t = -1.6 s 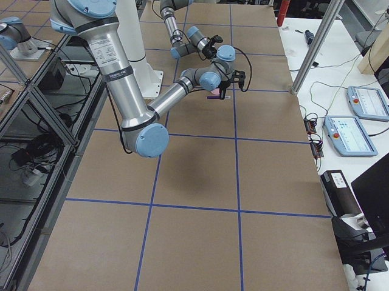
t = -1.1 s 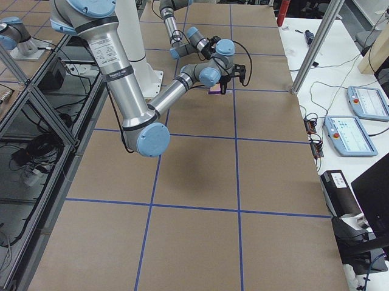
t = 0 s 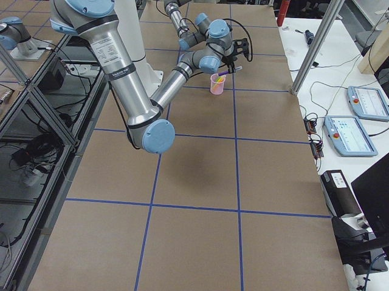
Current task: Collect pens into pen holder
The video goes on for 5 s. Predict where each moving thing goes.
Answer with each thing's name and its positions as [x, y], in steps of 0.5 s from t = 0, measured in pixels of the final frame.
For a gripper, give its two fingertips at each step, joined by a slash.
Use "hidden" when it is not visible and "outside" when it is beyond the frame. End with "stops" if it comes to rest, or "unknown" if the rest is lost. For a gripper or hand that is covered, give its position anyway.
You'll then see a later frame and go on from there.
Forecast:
purple pen: [230, 71] [231, 66] [231, 64] [227, 67] [224, 69] [223, 72] [221, 74] [220, 76] [220, 78] [219, 81] [219, 82]
robot's left gripper: [237, 61]/[232, 62] [246, 44]/[244, 46] [247, 34]/[245, 37] [247, 31]/[245, 35] [247, 30]/[245, 35] [247, 31]/[245, 35] [246, 31]/[245, 36] [246, 31]/[245, 36] [247, 26]/[246, 31] [243, 16]/[241, 24] [242, 1]/[239, 10]
robot's right gripper: [233, 70]/[233, 72] [237, 64]/[237, 67] [233, 59]/[233, 62] [227, 62]/[227, 64] [227, 67]/[227, 69] [225, 70]/[225, 72] [223, 71]/[223, 73] [221, 69]/[223, 74] [218, 58]/[223, 69] [227, 68]/[229, 79] [228, 98]/[231, 110]

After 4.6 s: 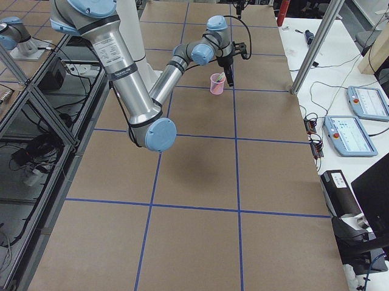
robot's left gripper: [243, 12]/[240, 20] outside/[238, 8] [236, 0]/[233, 8] outside/[229, 4] outside/[224, 0] stops
robot's right gripper: [229, 74]/[231, 85] [228, 108]/[231, 120] [238, 132]/[238, 146] [240, 155]/[239, 173] [239, 167]/[239, 187] [237, 170]/[235, 191] [229, 182]/[228, 203] [222, 179]/[219, 200] [214, 177]/[212, 198] stops

